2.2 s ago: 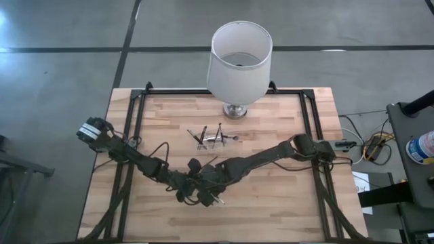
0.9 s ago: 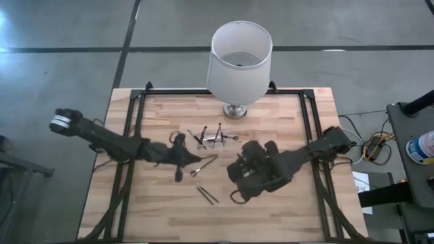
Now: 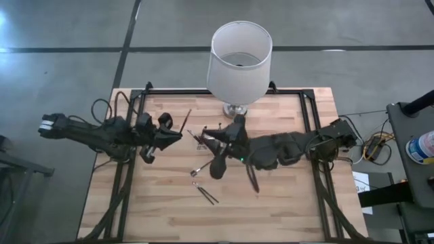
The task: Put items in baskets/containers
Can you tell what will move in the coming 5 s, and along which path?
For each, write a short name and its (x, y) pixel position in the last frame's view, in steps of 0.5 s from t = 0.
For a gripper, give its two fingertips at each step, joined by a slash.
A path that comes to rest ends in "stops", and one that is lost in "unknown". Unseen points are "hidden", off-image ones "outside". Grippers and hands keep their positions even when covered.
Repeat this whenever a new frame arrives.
thin makeup brush: (185, 121) (176, 118) (184, 122) (184, 120) (185, 119) (186, 117) (196, 122) (209, 128) (212, 131) stops
robot's left gripper: (182, 135)/(181, 136) (175, 133)/(175, 133) (182, 134)/(181, 135) (182, 133)/(182, 134) (183, 132)/(183, 133) (185, 130)/(185, 131) (186, 131)/(187, 138) (173, 134)/(175, 141) (170, 143)/(172, 150) (169, 148)/(170, 154) (171, 148)/(171, 154)
robot's right gripper: (199, 138)/(203, 132) (184, 127)/(189, 118) (182, 122)/(187, 112) (182, 119)/(187, 111) (184, 117)/(186, 114) (185, 115)/(185, 115) (196, 109)/(196, 109) (208, 122)/(208, 121) (212, 127)/(212, 126) (208, 126)/(209, 126) (205, 134)/(210, 132)

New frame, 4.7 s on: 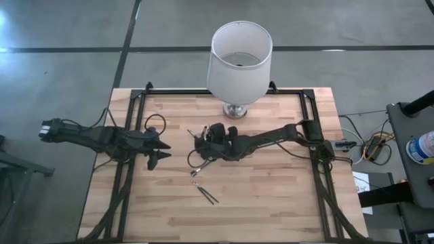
robot's left gripper: (170, 148)/(171, 154) (173, 151)/(174, 157) (184, 160)/(184, 166) (190, 167)/(191, 174) (194, 170)/(196, 177) (194, 171)/(195, 173) (190, 171)/(191, 174) (193, 172)/(193, 175) (195, 173)/(195, 176) (199, 173)/(199, 176) (189, 155)/(190, 158)
robot's right gripper: (208, 130)/(210, 129) (198, 138)/(205, 134) (211, 171)/(216, 165) (213, 170)/(216, 163) (214, 170)/(214, 163) (211, 164)/(211, 160) (220, 171)/(220, 167) (213, 175)/(212, 169) (217, 175)/(217, 172) (220, 176)/(220, 175) (215, 172)/(215, 172)

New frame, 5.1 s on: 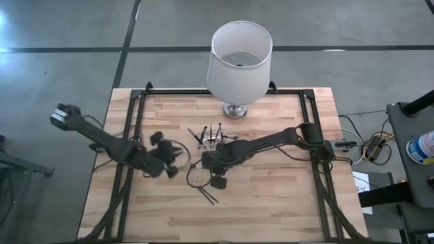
wide-bristled makeup brush: (204, 160) (195, 131) (186, 121) (185, 123) (186, 120) (186, 118) (187, 118) (187, 119) (191, 120) (200, 115) (206, 108)
robot's left gripper: (183, 150)/(184, 152) (170, 135)/(171, 136) (176, 130)/(178, 133) (179, 119)/(180, 121) (181, 115)/(183, 116) (184, 117)/(186, 118) (186, 115)/(187, 116) (186, 116)/(186, 116) (186, 116)/(186, 116) (188, 118)/(188, 118) (182, 117)/(182, 118)
robot's right gripper: (214, 171)/(215, 171) (206, 142)/(206, 141) (193, 132)/(193, 132) (191, 135)/(191, 135) (191, 133)/(191, 133) (190, 131)/(191, 131) (191, 132)/(191, 132) (191, 132)/(192, 132) (191, 133)/(191, 133) (201, 133)/(205, 130) (213, 137)/(217, 135)

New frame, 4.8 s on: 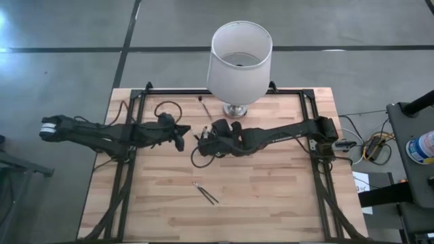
wide-bristled makeup brush: (205, 109) (206, 107) (207, 105) (207, 104) (207, 105) (206, 110) (205, 111) (204, 111) (201, 113) (187, 121) (184, 123)
robot's left gripper: (190, 126)/(190, 126) (183, 111)/(184, 111) (189, 94)/(190, 97) (195, 91)/(195, 91) (202, 95)/(202, 95) (197, 103)/(197, 103) (197, 106)/(197, 106) (198, 115)/(198, 115) (195, 118)/(195, 118) (180, 128)/(180, 128) (175, 128)/(175, 128)
robot's right gripper: (209, 133)/(212, 131) (227, 141)/(231, 137) (245, 142)/(247, 137) (257, 138)/(259, 136) (257, 137)/(259, 136) (258, 134)/(260, 133) (258, 134)/(260, 133) (258, 134)/(259, 133) (257, 134)/(259, 133) (256, 133)/(258, 132) (253, 131)/(255, 130)

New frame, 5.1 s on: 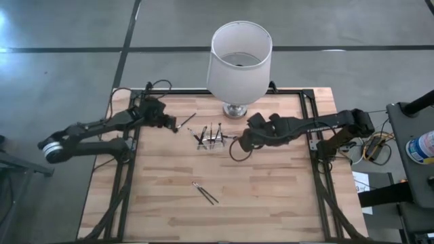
wide-bristled makeup brush: (184, 123) (184, 123) (182, 133) (176, 144) (171, 155) (171, 155) (172, 156) (172, 156) (174, 157) (176, 158) (181, 163)
robot's left gripper: (174, 121)/(174, 121) (180, 125)/(180, 125) (176, 137)/(176, 137) (168, 157)/(168, 157) (171, 154)/(171, 154) (168, 150)/(168, 150) (172, 149)/(172, 149) (170, 149)/(170, 149) (179, 157)/(179, 157) (187, 172)/(187, 172) (174, 150)/(174, 150)
robot's right gripper: (252, 130)/(254, 129) (252, 130)/(253, 128) (252, 130)/(254, 128) (251, 130)/(253, 129) (236, 147)/(237, 146) (225, 167)/(228, 163) (218, 181)/(221, 178) (218, 179)/(220, 176) stops

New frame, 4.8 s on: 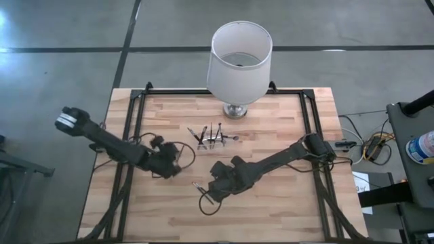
wide-bristled makeup brush: (178, 159) (185, 168) (193, 176) hidden hidden hidden (190, 173) (189, 169) (189, 165) hidden (192, 161)
robot's left gripper: (181, 153)/(181, 153) (181, 157)/(181, 157) (197, 171)/(197, 171) (173, 166)/(173, 166) (168, 164)/(168, 164) (168, 164)/(168, 164) (168, 164)/(168, 164) (168, 164)/(168, 164) (167, 160)/(167, 160) (164, 154)/(164, 154) (173, 163)/(173, 163)
robot's right gripper: (220, 177)/(222, 175) (220, 177)/(222, 174) (217, 181)/(218, 178) (200, 178)/(198, 171) (191, 184)/(188, 177) (192, 184)/(189, 179) (194, 179)/(194, 177) (193, 178)/(193, 178) (189, 172)/(189, 172) (195, 168)/(195, 168) (199, 166)/(199, 166)

